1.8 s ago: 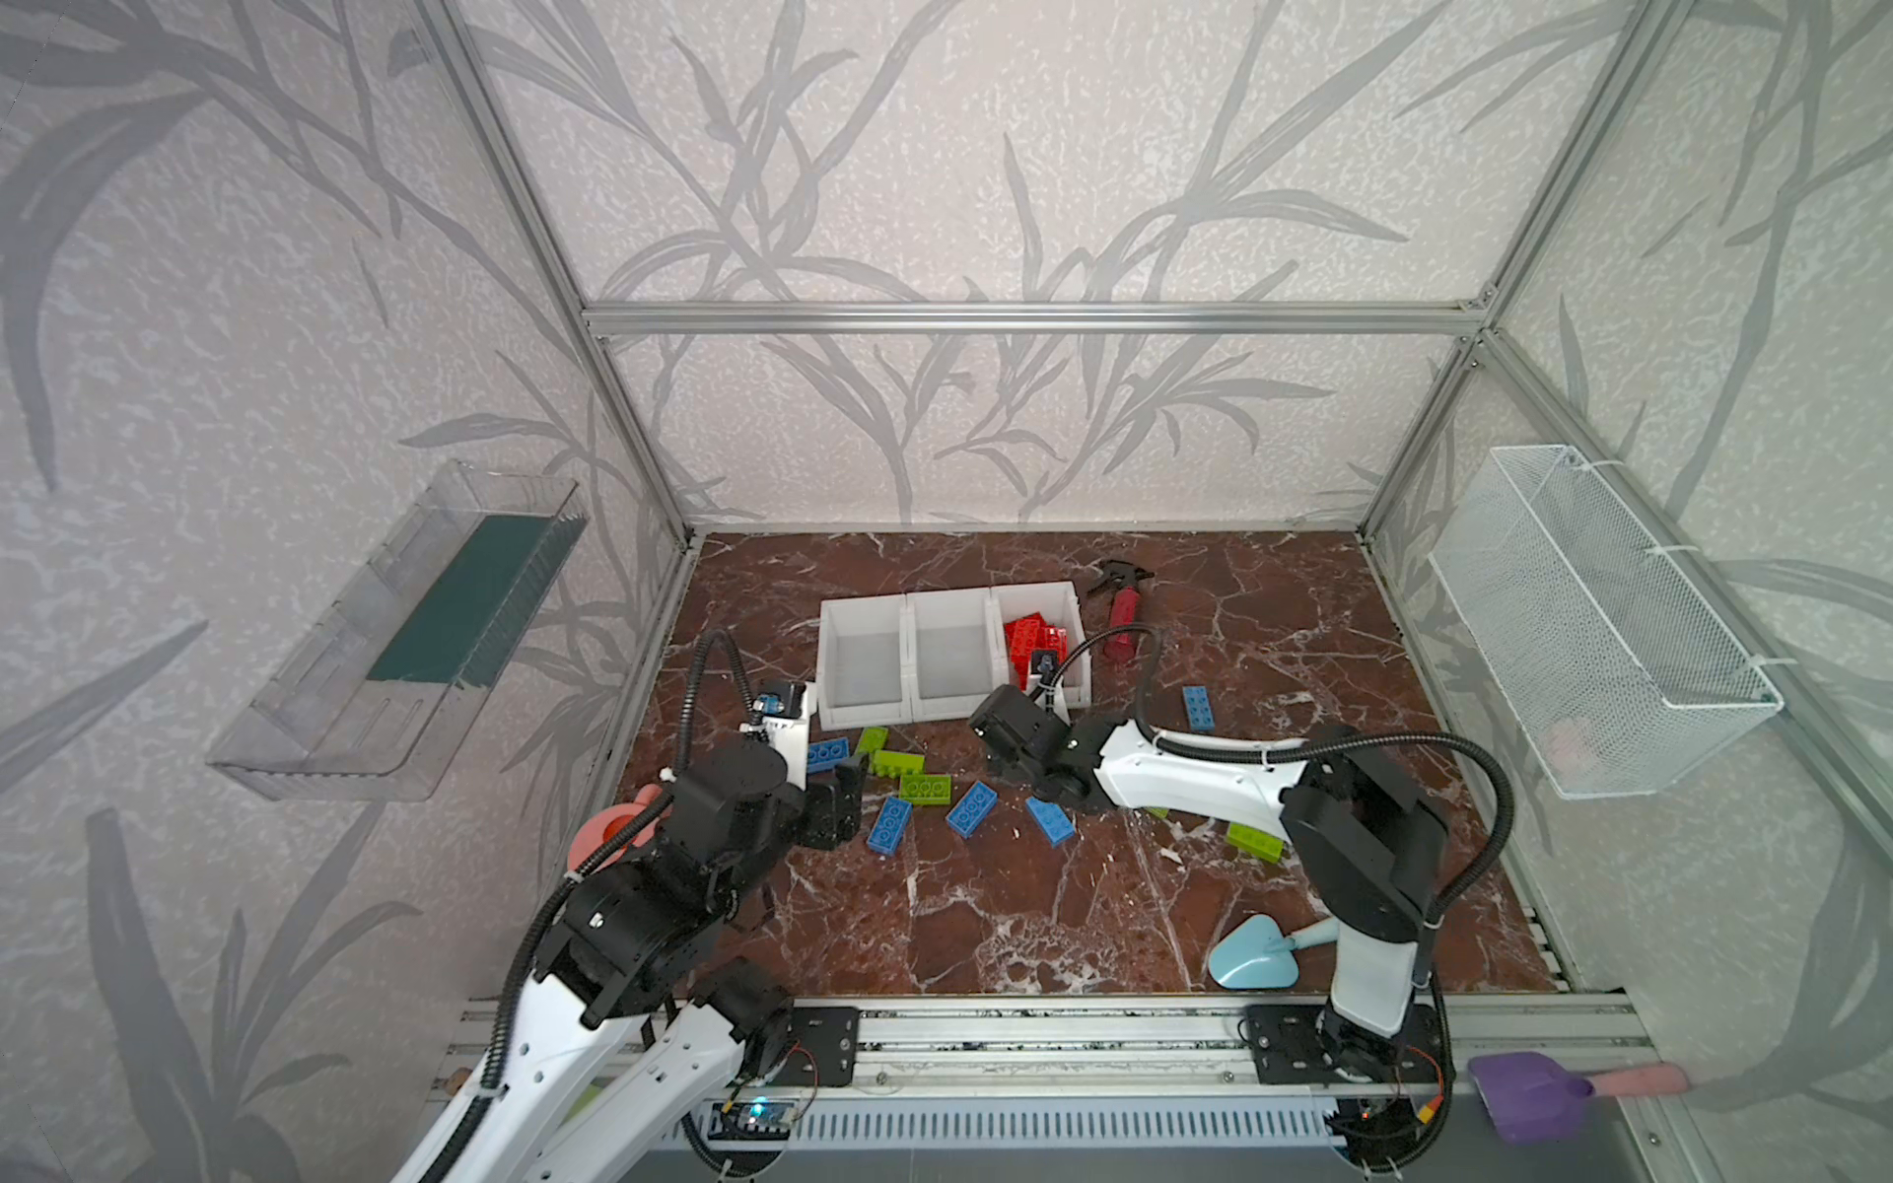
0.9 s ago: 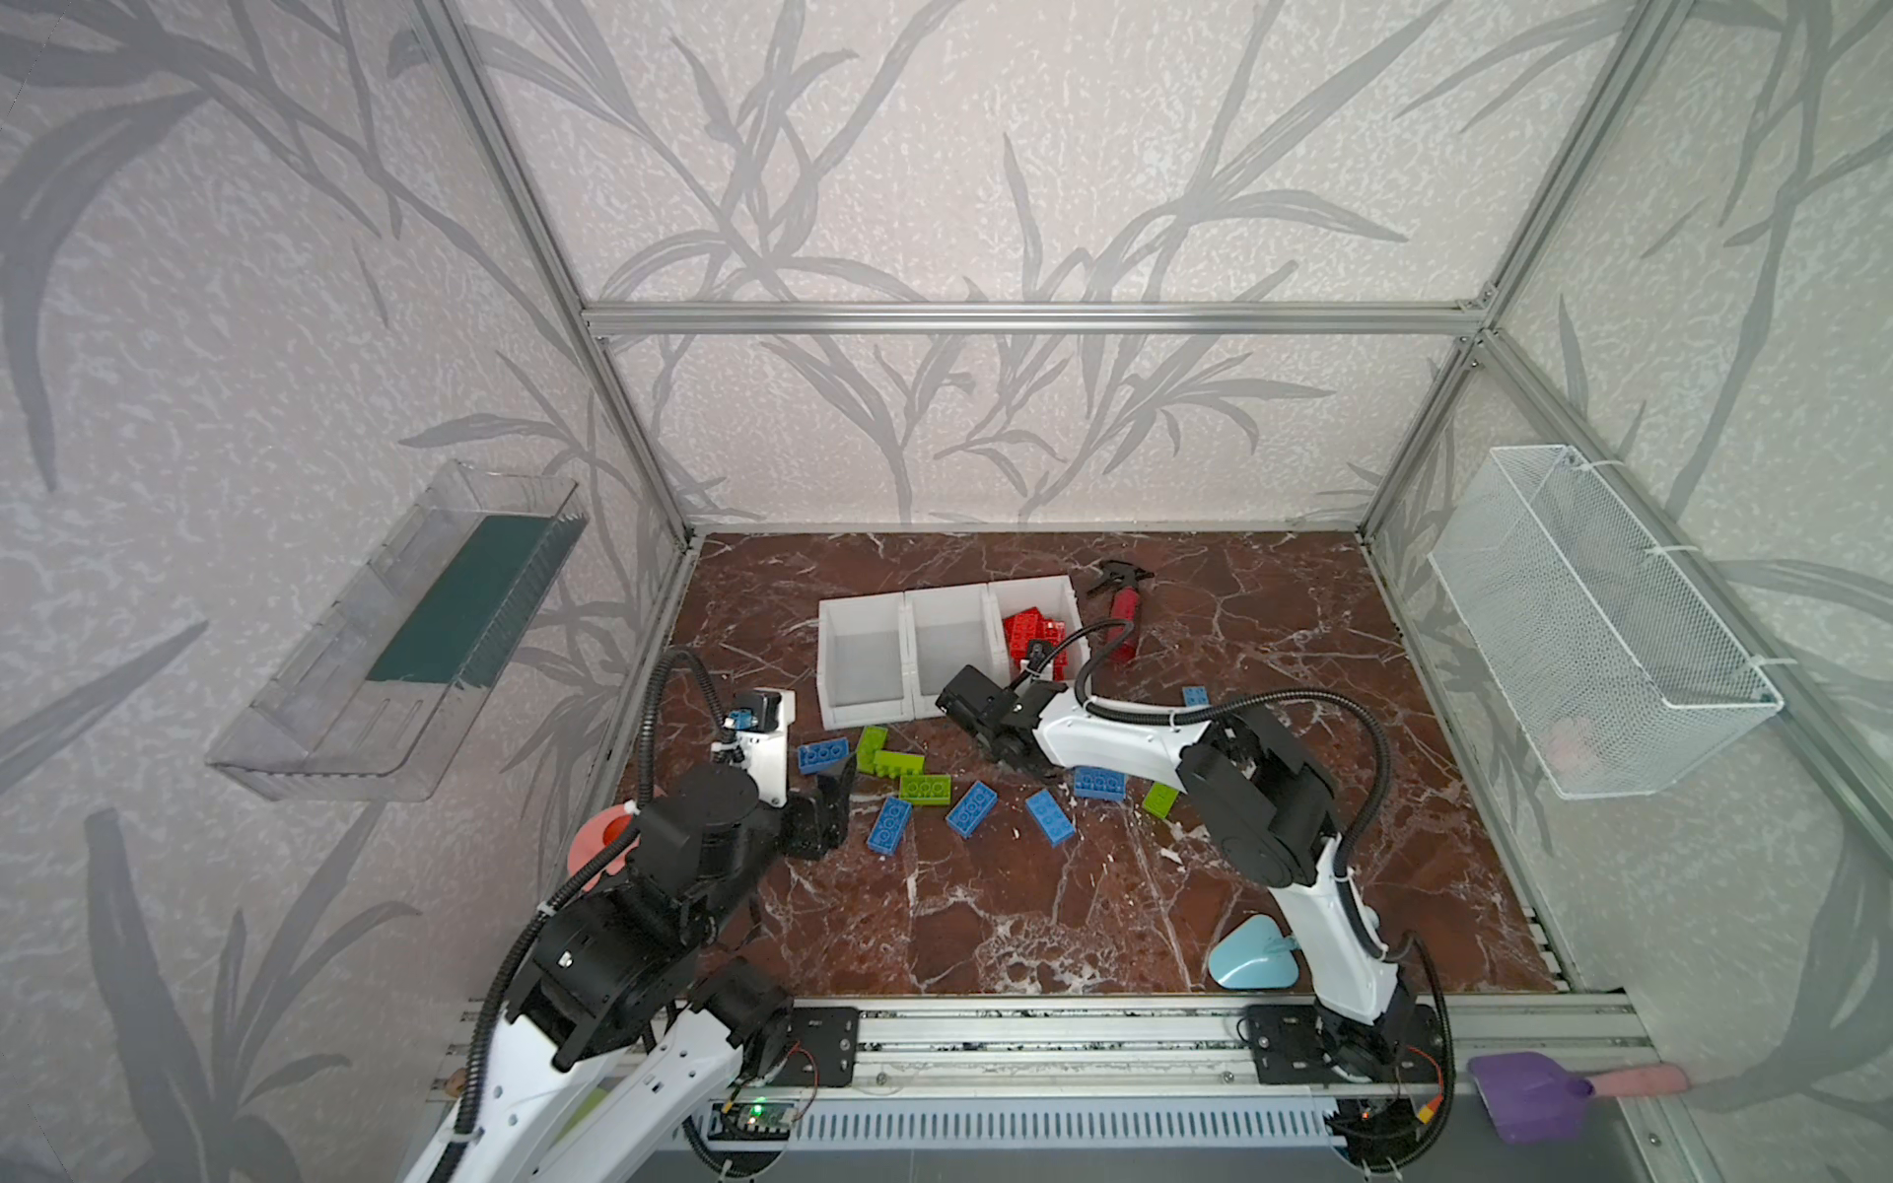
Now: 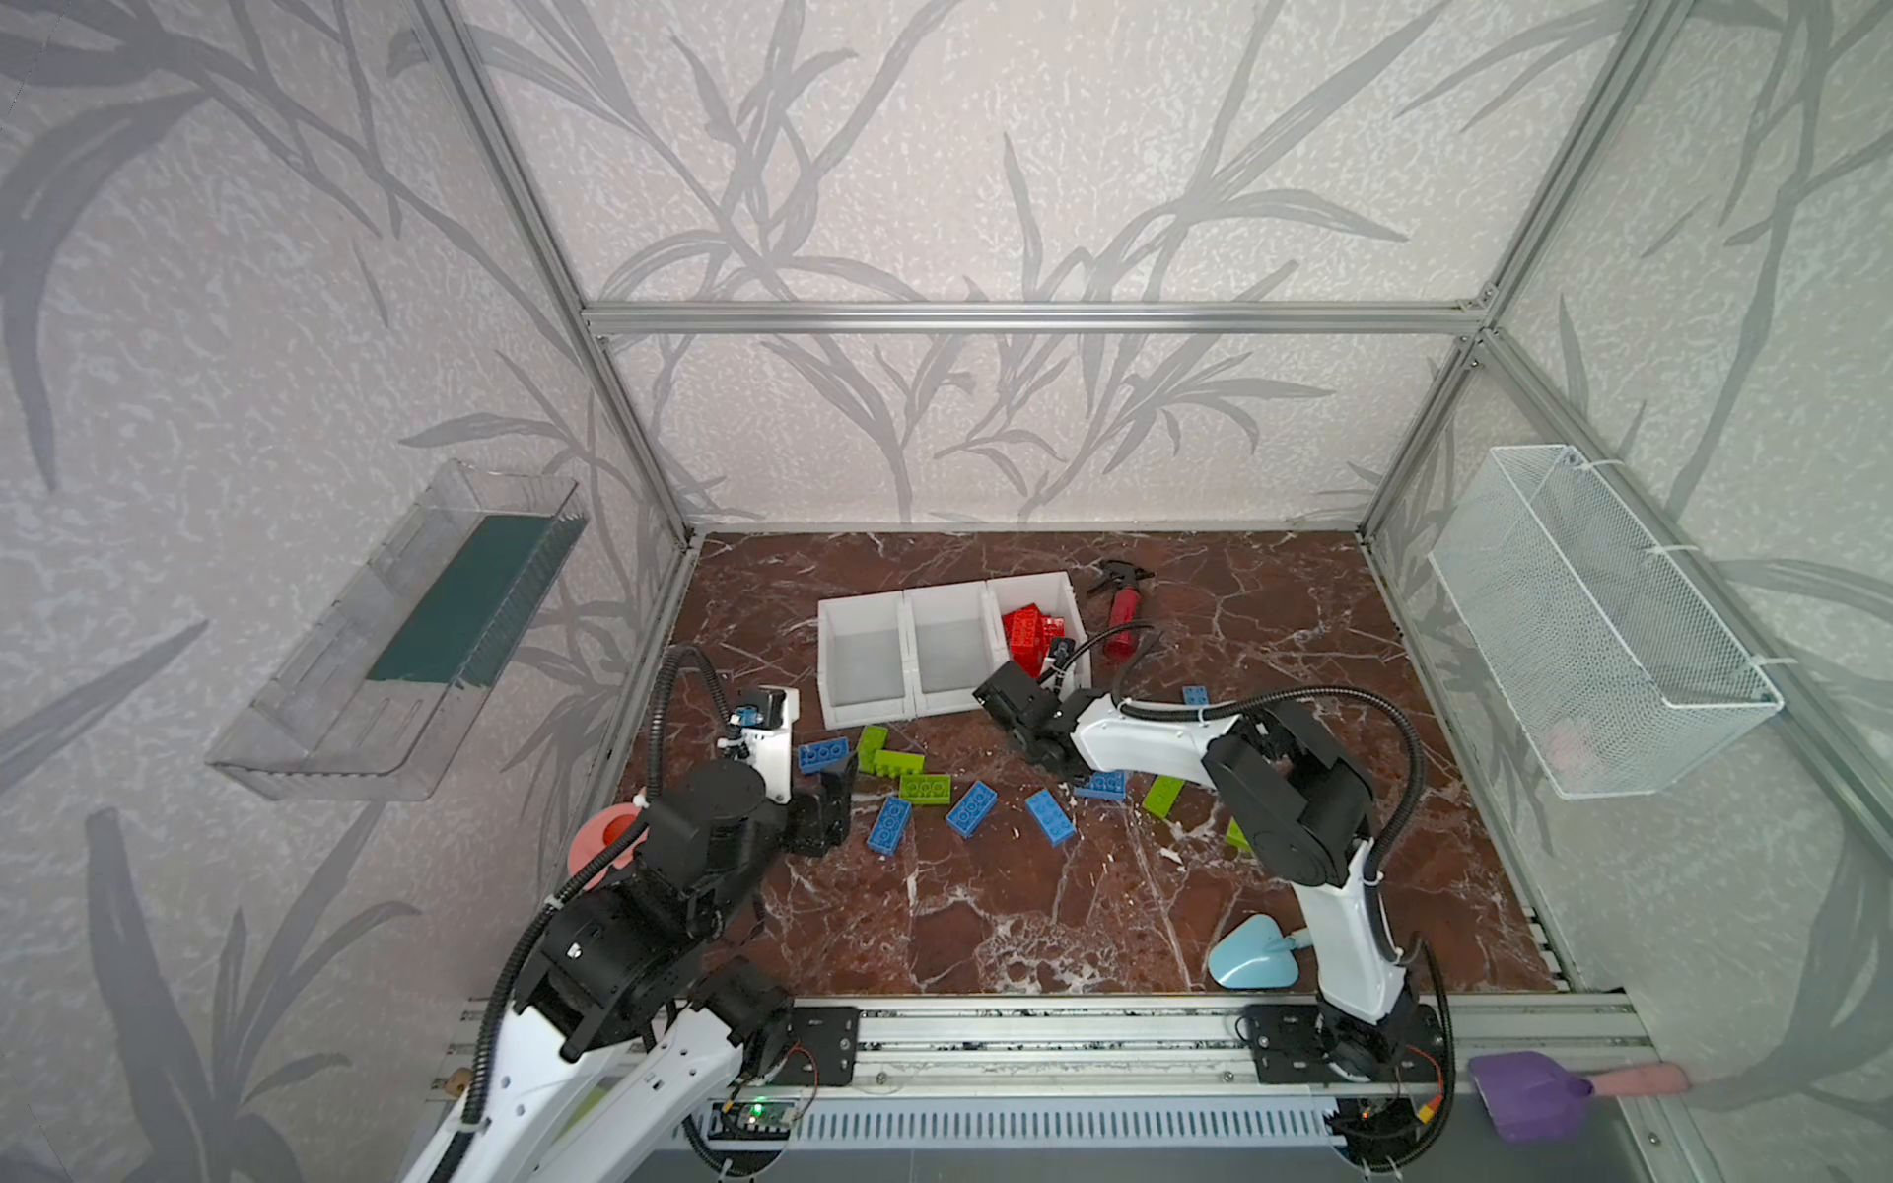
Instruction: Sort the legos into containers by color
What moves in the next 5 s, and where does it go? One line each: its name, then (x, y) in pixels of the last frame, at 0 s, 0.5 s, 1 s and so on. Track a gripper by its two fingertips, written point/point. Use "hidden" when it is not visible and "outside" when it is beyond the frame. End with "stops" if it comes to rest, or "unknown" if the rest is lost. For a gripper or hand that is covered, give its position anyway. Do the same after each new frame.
robot's left gripper: (790, 747)/(857, 757) (790, 746)/(857, 756) (782, 744)/(850, 752) (793, 746)/(859, 757) (798, 748)/(865, 759) (807, 749)/(874, 762) (814, 753)/(893, 770) (839, 753)/(918, 768) (859, 763)/(934, 776) (872, 757)/(941, 765) (876, 753)/(941, 753)
robot's right gripper: (1031, 716)/(1060, 722) (1037, 728)/(1062, 731) (1026, 745)/(1050, 743) (970, 710)/(992, 701) (941, 644)/(962, 638) (932, 627)/(973, 618) (981, 643)/(1040, 620) (1068, 777)/(1124, 753) stops

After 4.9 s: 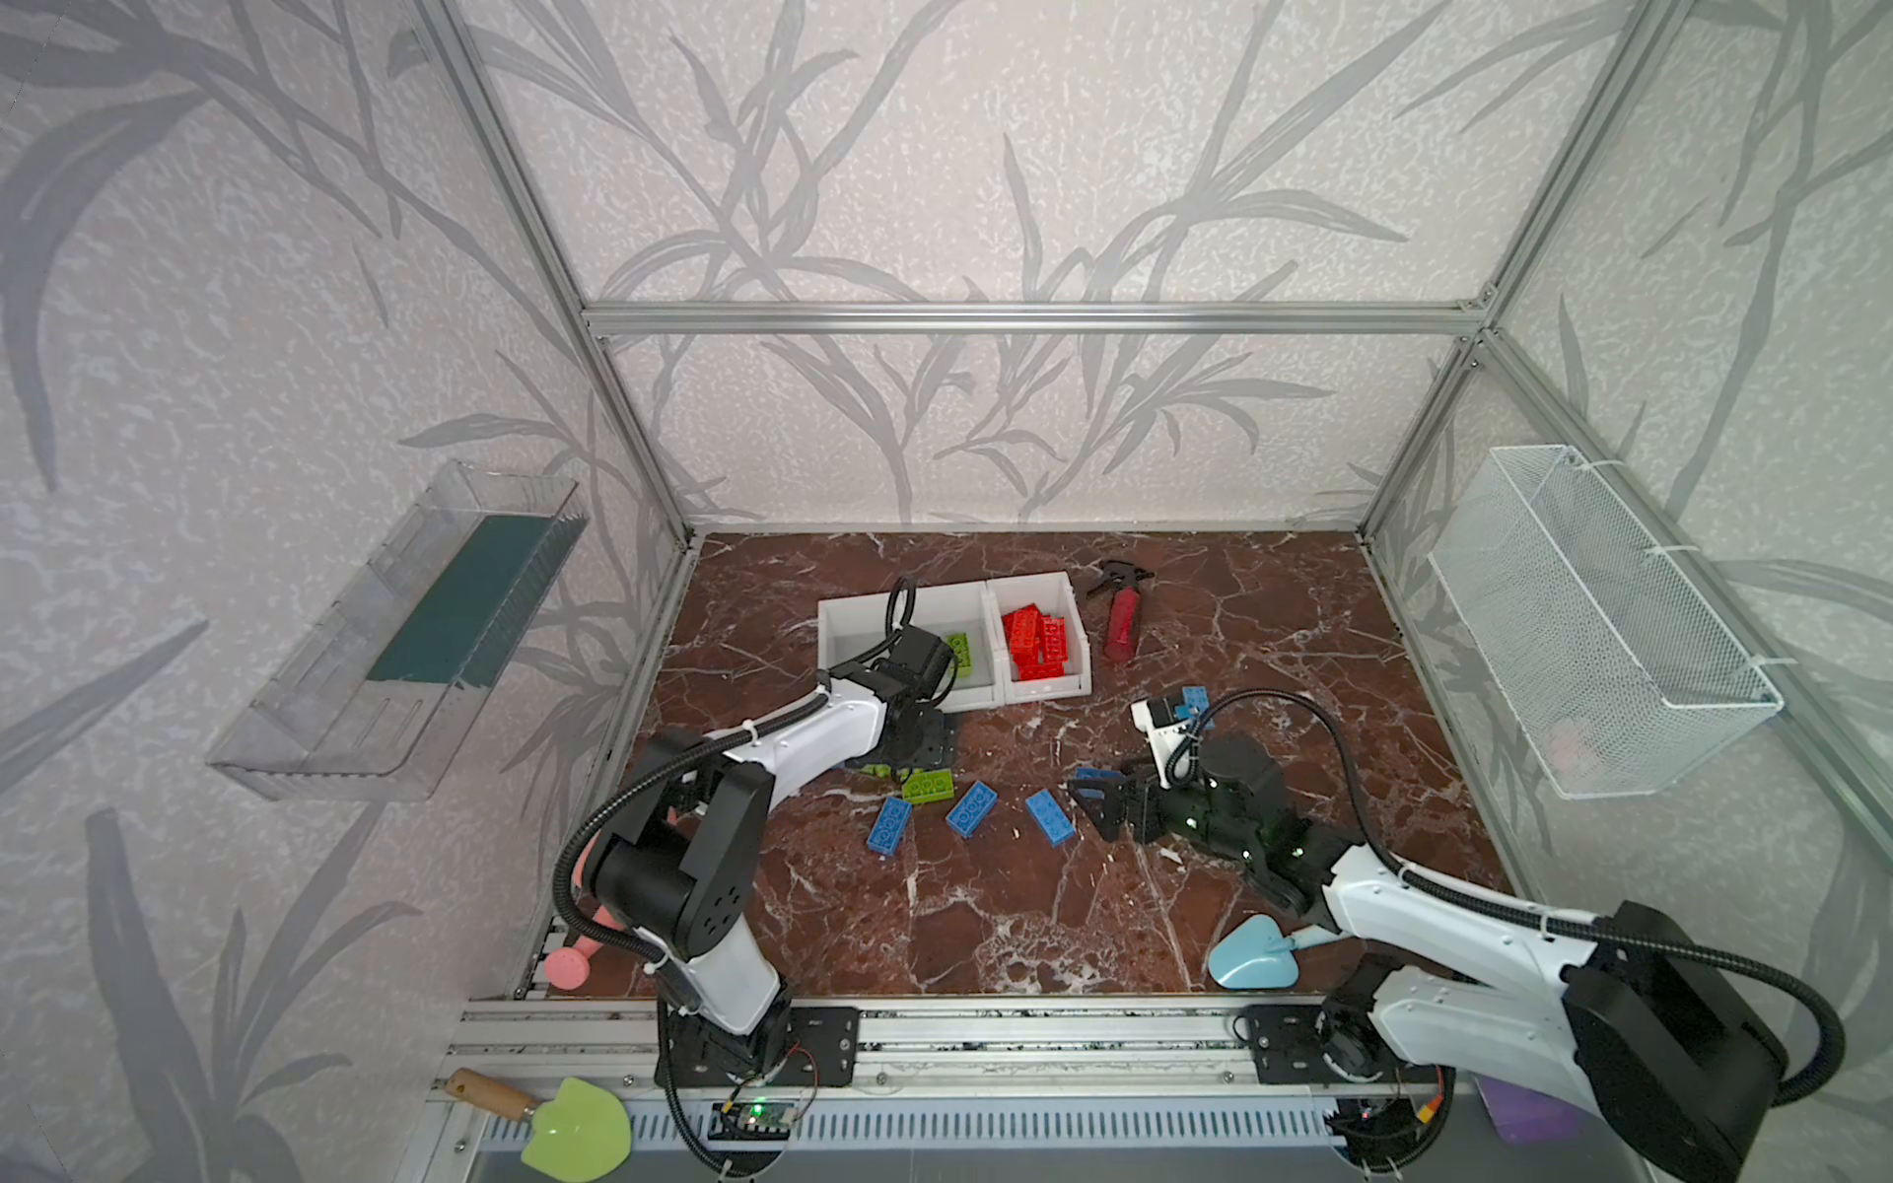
green lego brick: (893, 766) (893, 766) (893, 766) hidden (958, 657) (954, 674) stops
green lego brick: hidden hidden hidden hidden hidden hidden (1162, 790) (1162, 790) (1161, 791) (1152, 773) (1139, 740)
robot's left gripper: (874, 750)/(941, 751) (889, 757)/(939, 755) (891, 746)/(938, 743) (922, 643)/(970, 642) (936, 618)/(980, 619) (922, 616)/(980, 617) (864, 632)/(934, 631) (819, 728)/(892, 732) (813, 753)/(884, 759) stops
robot's right gripper: (1070, 786)/(1120, 766) (1069, 785)/(1119, 765) (1069, 786)/(1118, 767) (1069, 786)/(1118, 766) (1075, 780)/(1124, 759) (1090, 780)/(1147, 764) (1159, 755)/(1231, 765) (1161, 775)/(1219, 792) (1139, 768)/(1194, 784) (1139, 775)/(1176, 785) (1147, 779)/(1172, 783)

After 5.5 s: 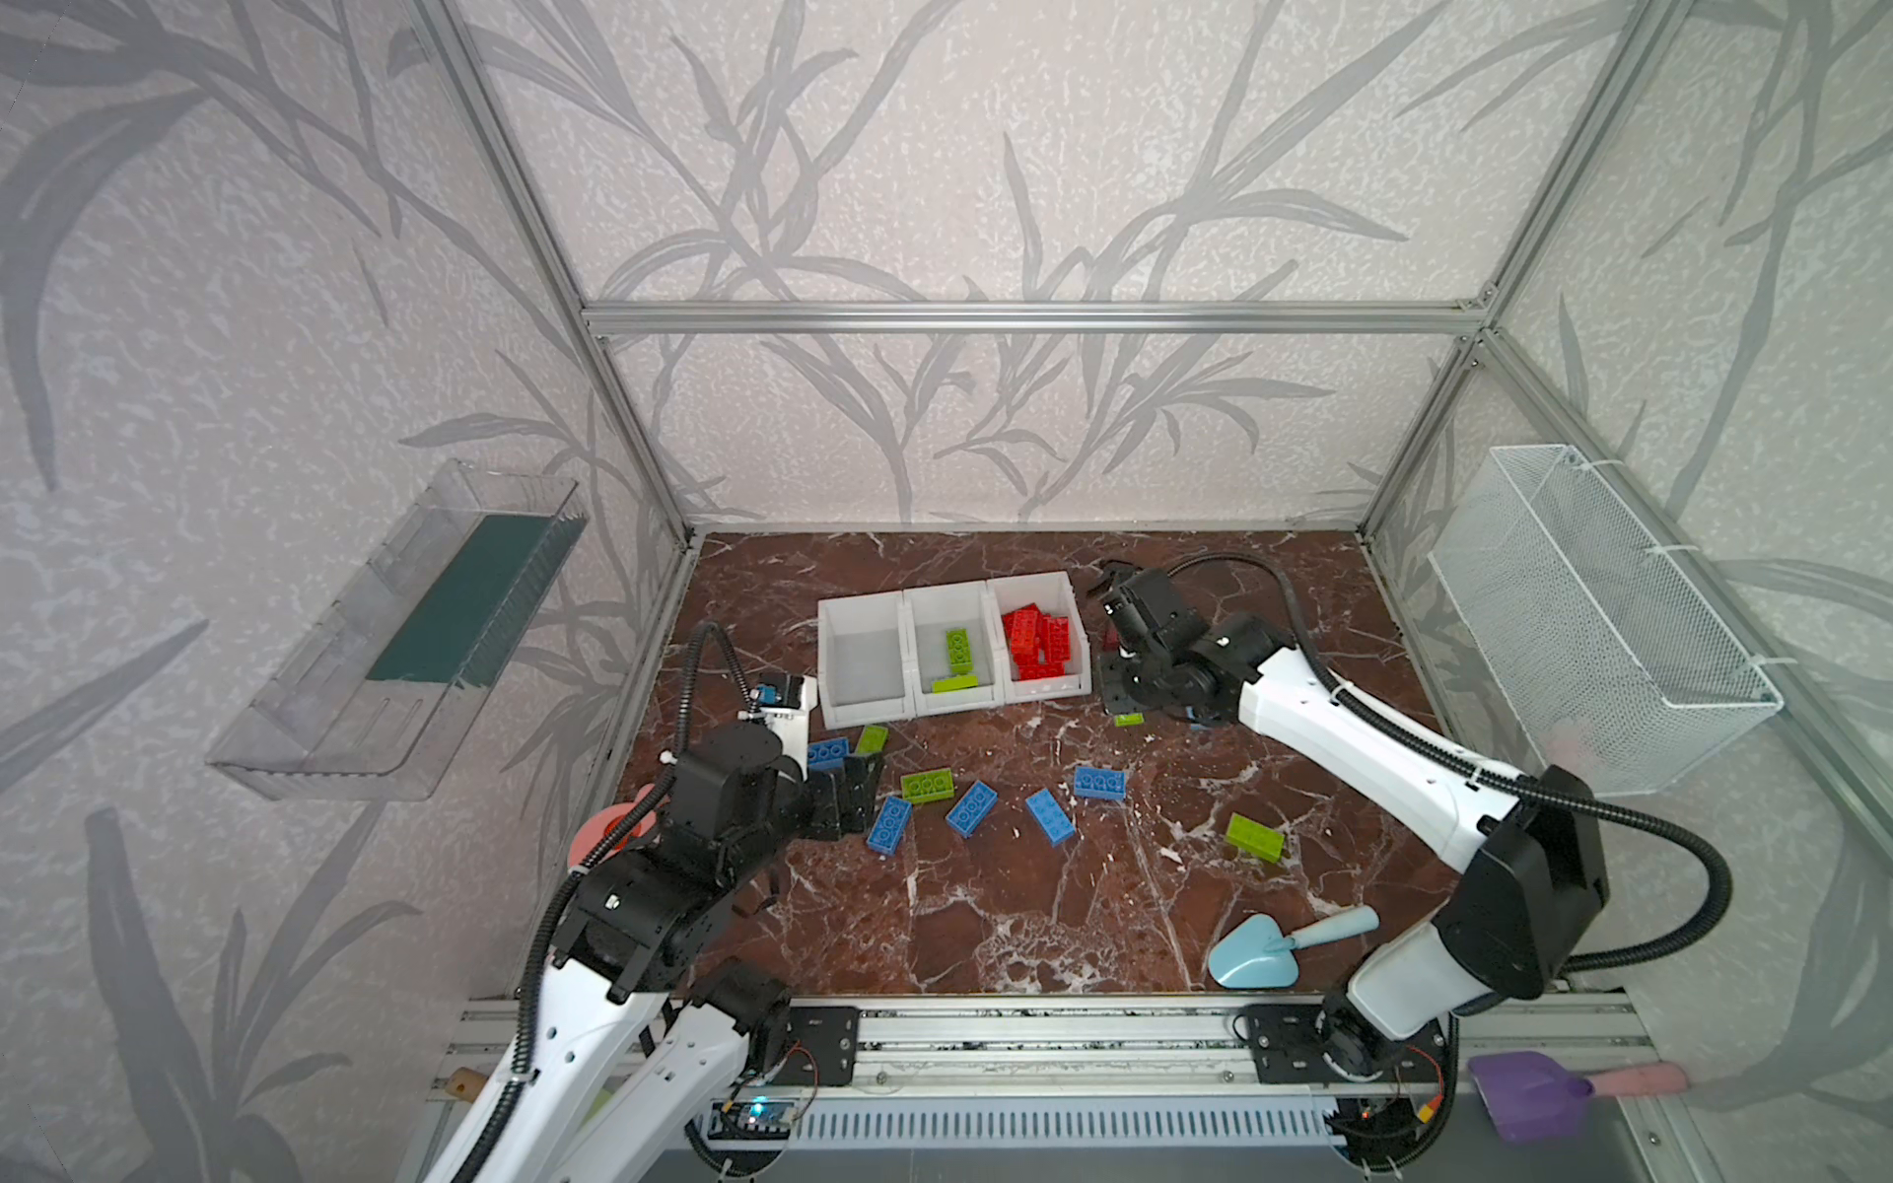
green lego brick: (1127, 707) (1029, 655) hidden hidden (932, 642) (932, 642) (932, 642) (932, 642) (932, 642) hidden hidden
robot's left gripper: (809, 752)/(882, 759) (811, 752)/(884, 759) (812, 752)/(885, 759) (813, 753)/(886, 761) (821, 761)/(895, 767) (845, 774)/(926, 776) (883, 774)/(949, 769) (897, 783)/(955, 776) (909, 782)/(954, 776) (923, 703)/(969, 696) (939, 646)/(983, 639)
robot's right gripper: (1106, 687)/(1131, 684) (996, 630)/(1019, 623) (936, 612)/(964, 604) (931, 625)/(979, 606) (990, 645)/(1056, 612) (1072, 737)/(1139, 709) (1098, 764)/(1165, 745) stops

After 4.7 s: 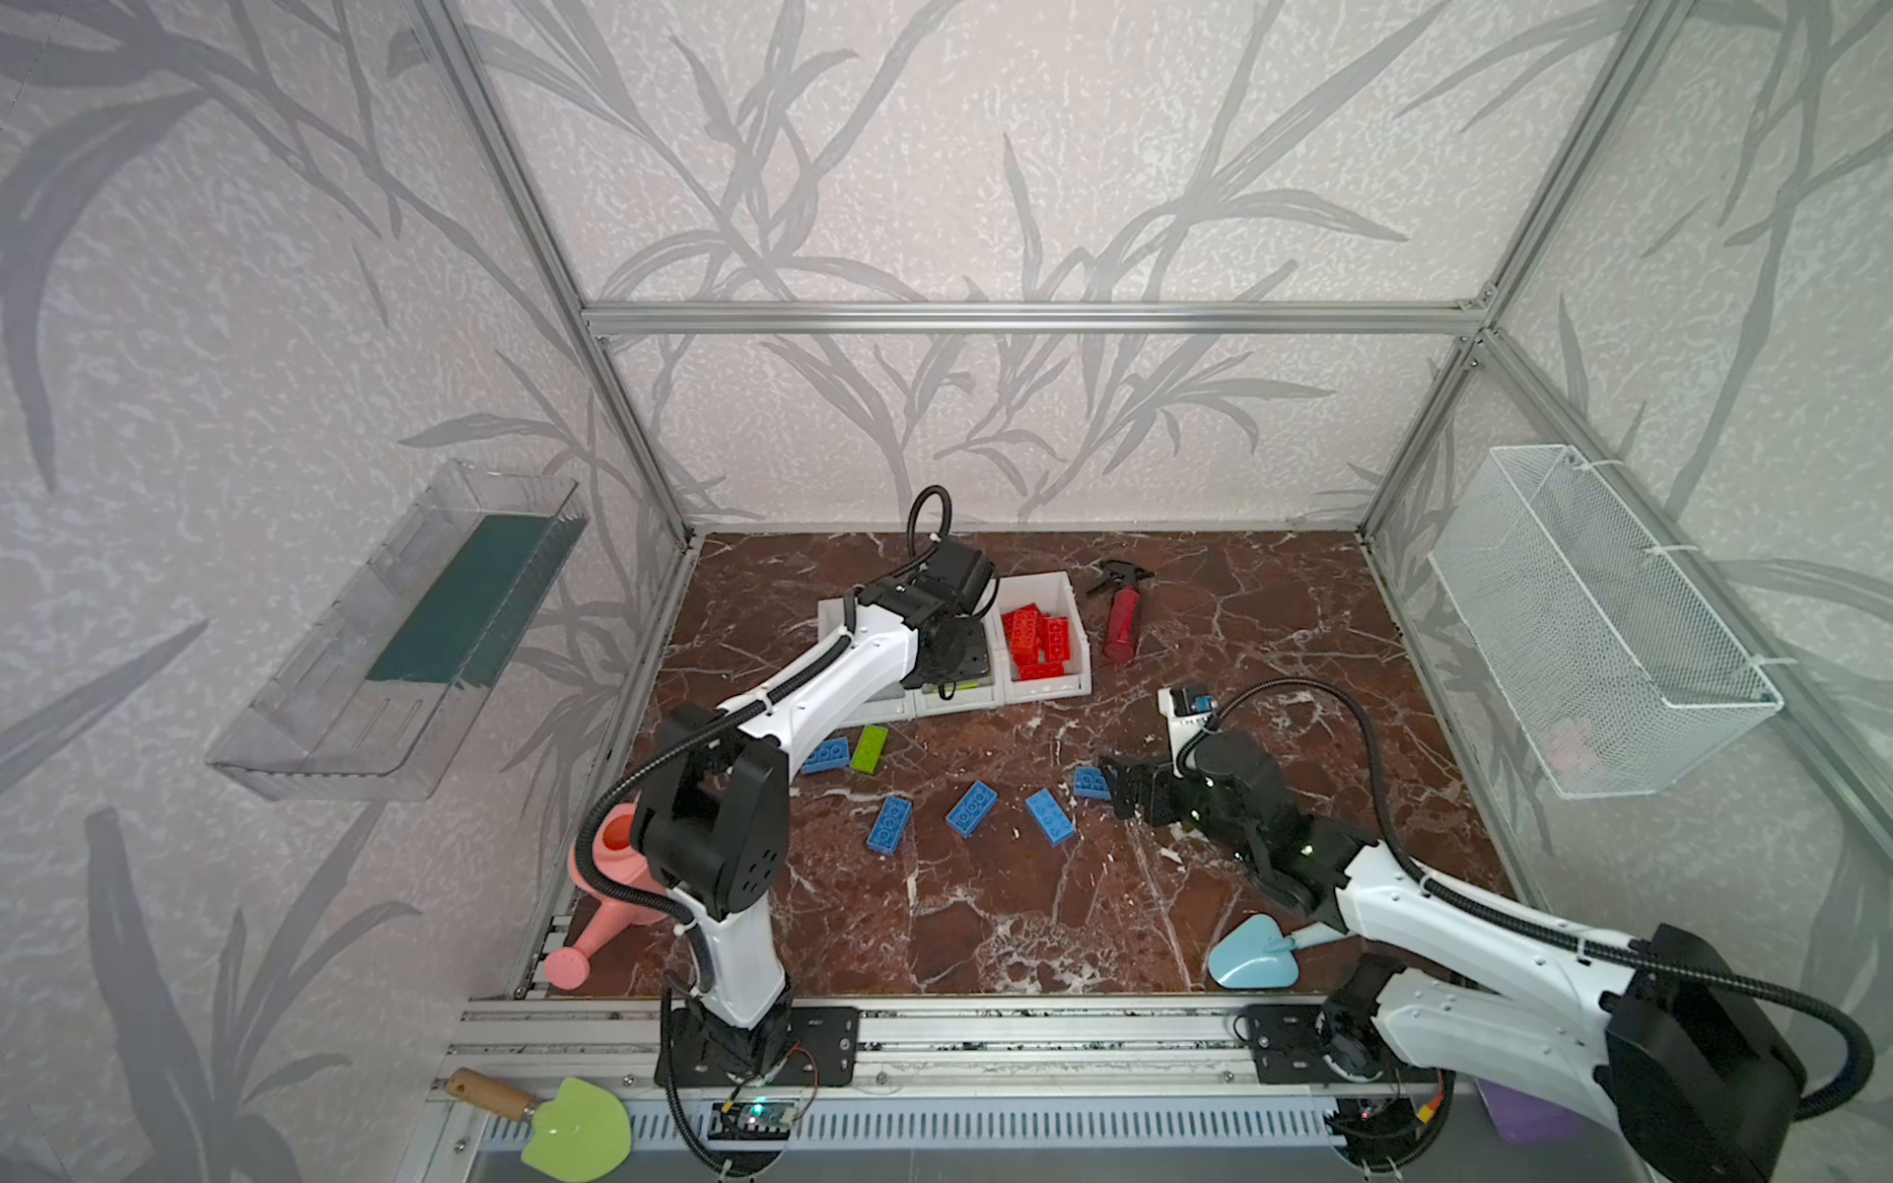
green lego brick: hidden hidden hidden (1254, 840) (1254, 840) hidden hidden hidden hidden (958, 654) (946, 659)
robot's left gripper: (929, 669)/(974, 661) (935, 632)/(978, 626) (916, 632)/(976, 623) (904, 626)/(973, 616) (856, 705)/(931, 699) (831, 744)/(907, 742) stops
robot's right gripper: (1103, 759)/(1170, 744) (1104, 758)/(1171, 744) (1111, 752)/(1178, 744) (1170, 737)/(1245, 745) (1234, 795)/(1317, 822) (1232, 823)/(1312, 858) (1216, 830)/(1276, 859) (1204, 814)/(1254, 836) (1098, 720)/(1144, 727) (960, 664)/(1002, 661) (928, 639)/(974, 637)

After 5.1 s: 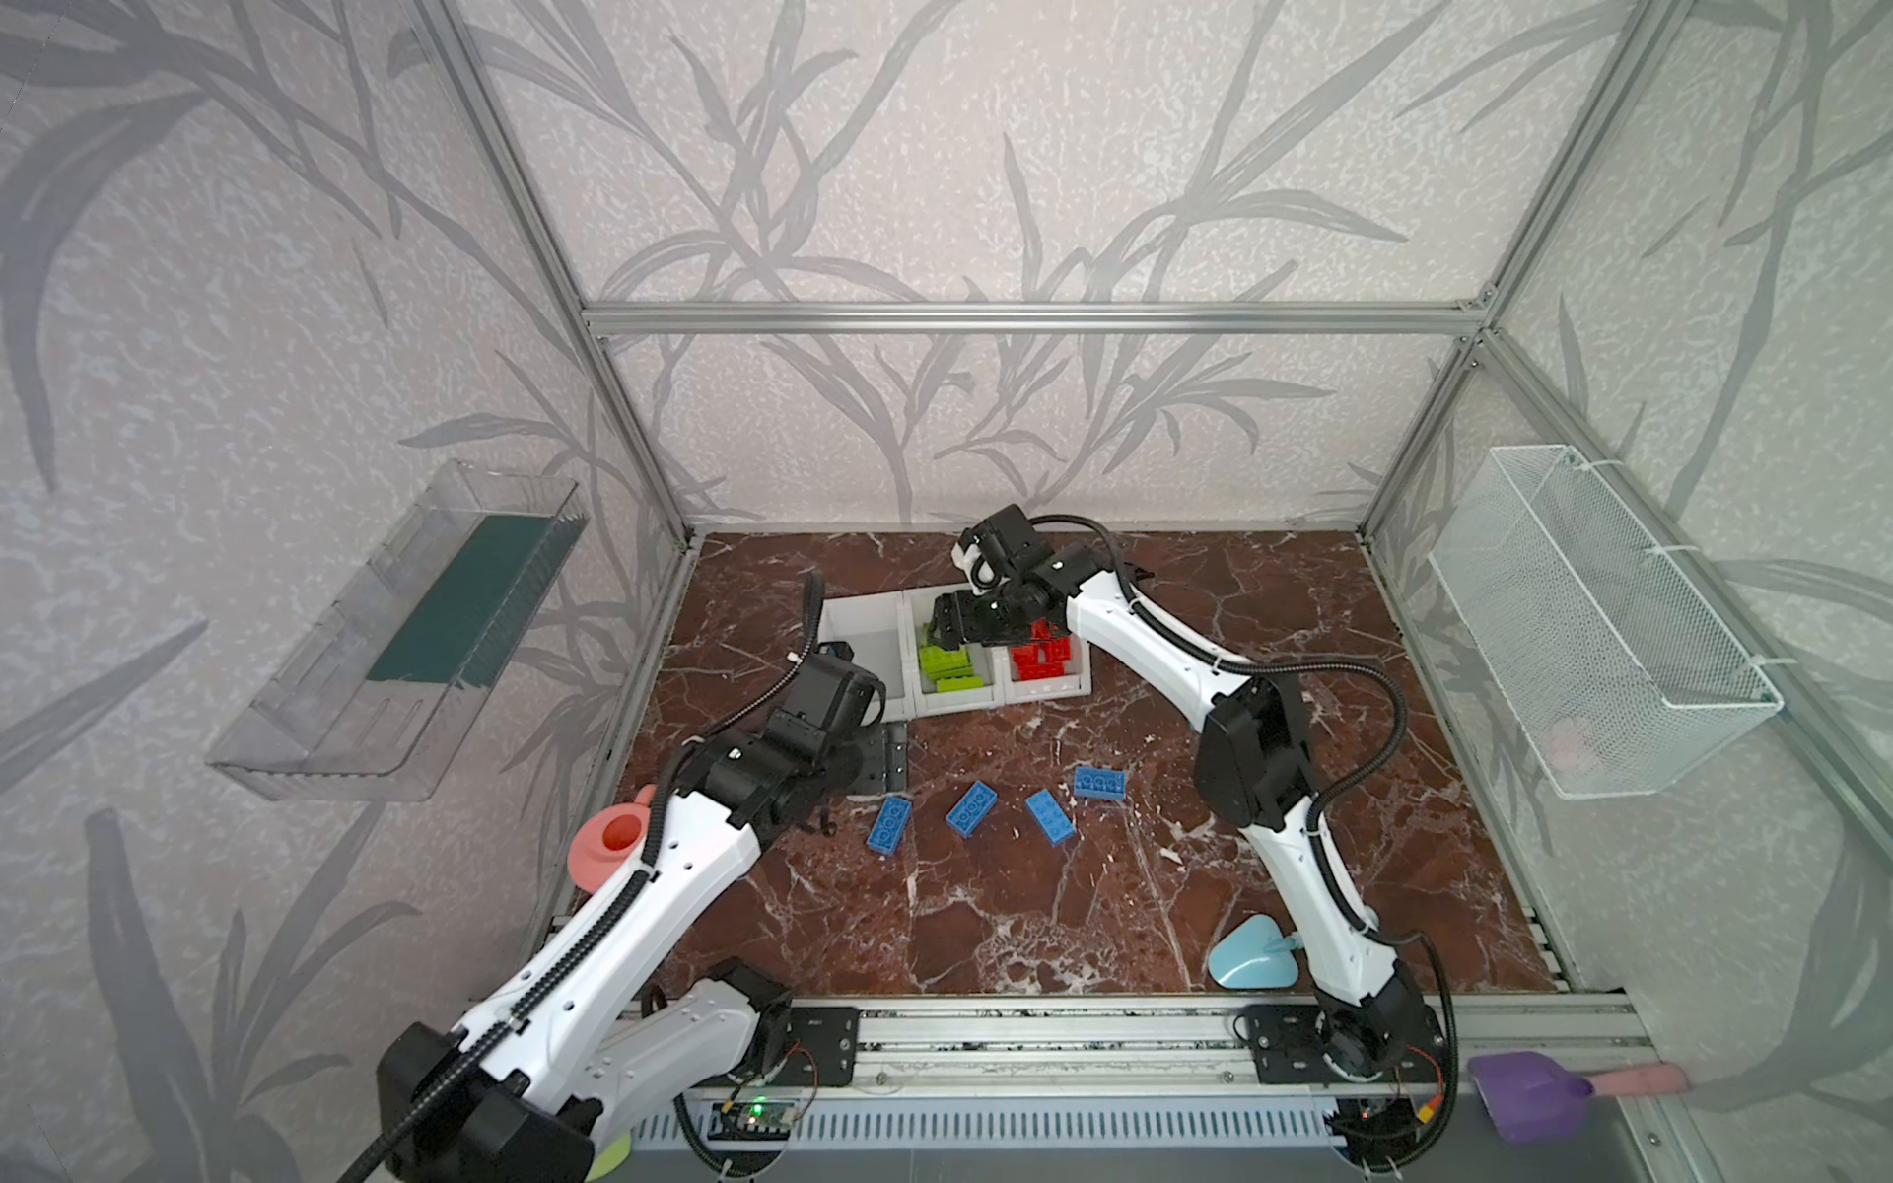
robot's left gripper: (823, 752)/(899, 749) (829, 768)/(899, 755) (841, 771)/(904, 761) (848, 762)/(907, 755) (846, 757)/(903, 750) (869, 752)/(912, 747) (880, 752)/(904, 748) (890, 750)/(912, 748) (926, 676)/(950, 675) (947, 641)/(969, 640) (931, 638)/(978, 637)
robot's right gripper: (926, 638)/(975, 635) (958, 648)/(1010, 644) (1071, 737)/(1118, 732) (1075, 750)/(1121, 743) stops

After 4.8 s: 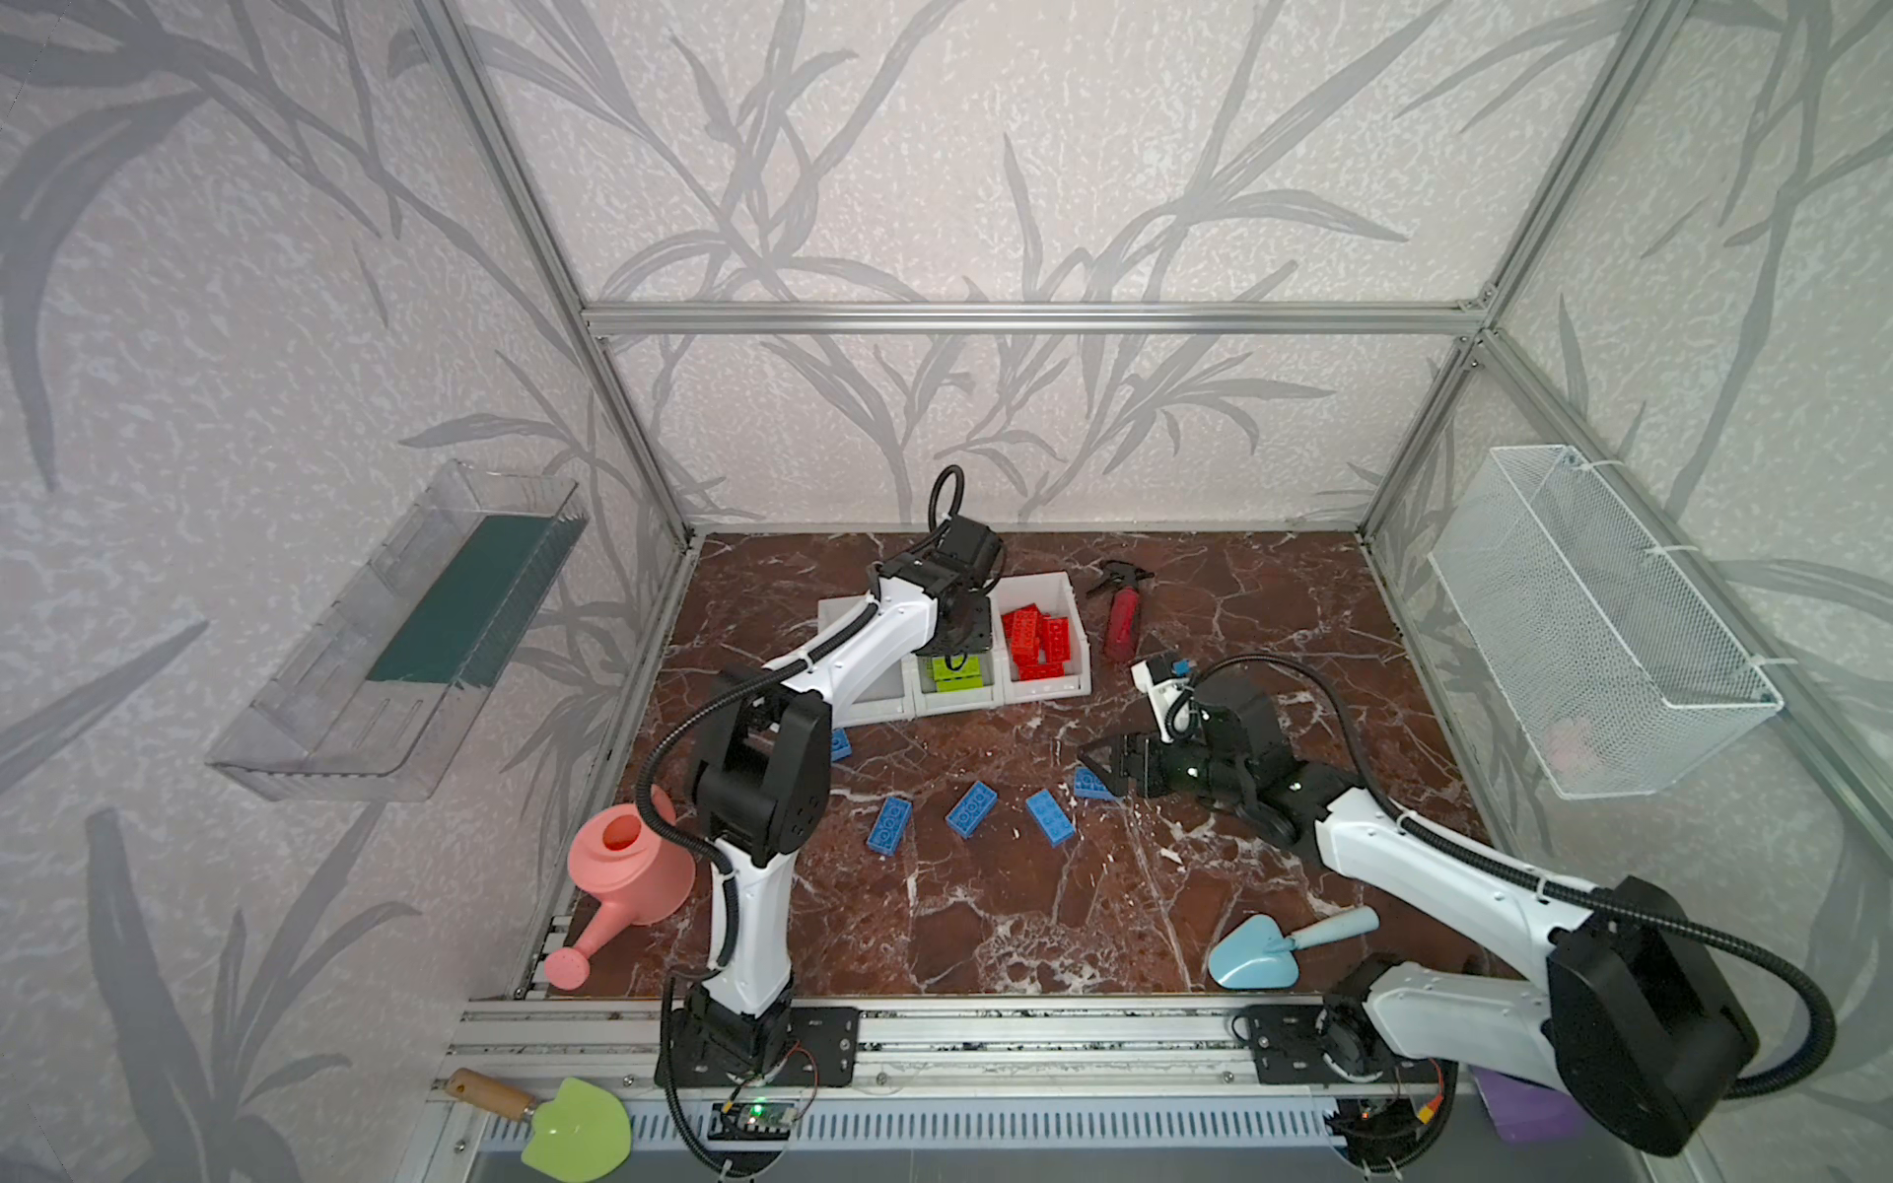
blue lego brick: hidden hidden (1198, 707) (1198, 707) (1198, 707) hidden hidden (1080, 645) (923, 664) (866, 657) (864, 659)
robot's left gripper: (938, 636)/(973, 635) (903, 649)/(967, 641) (853, 681)/(928, 676) (837, 757)/(912, 760) (826, 752)/(902, 756) (824, 751)/(899, 755) (823, 750)/(897, 755) (791, 742)/(869, 744) (741, 746)/(823, 740) (742, 746)/(823, 739) (758, 743)/(838, 737)
robot's right gripper: (1078, 754)/(1121, 746) (1100, 730)/(1145, 730) (1157, 685)/(1213, 690) (1180, 712)/(1240, 719) (1178, 718)/(1227, 720) (1184, 722)/(1215, 721) (1186, 722)/(1208, 721) (1102, 676)/(1124, 671) (924, 690)/(944, 680) (858, 680)/(878, 673) (853, 682)/(893, 670)

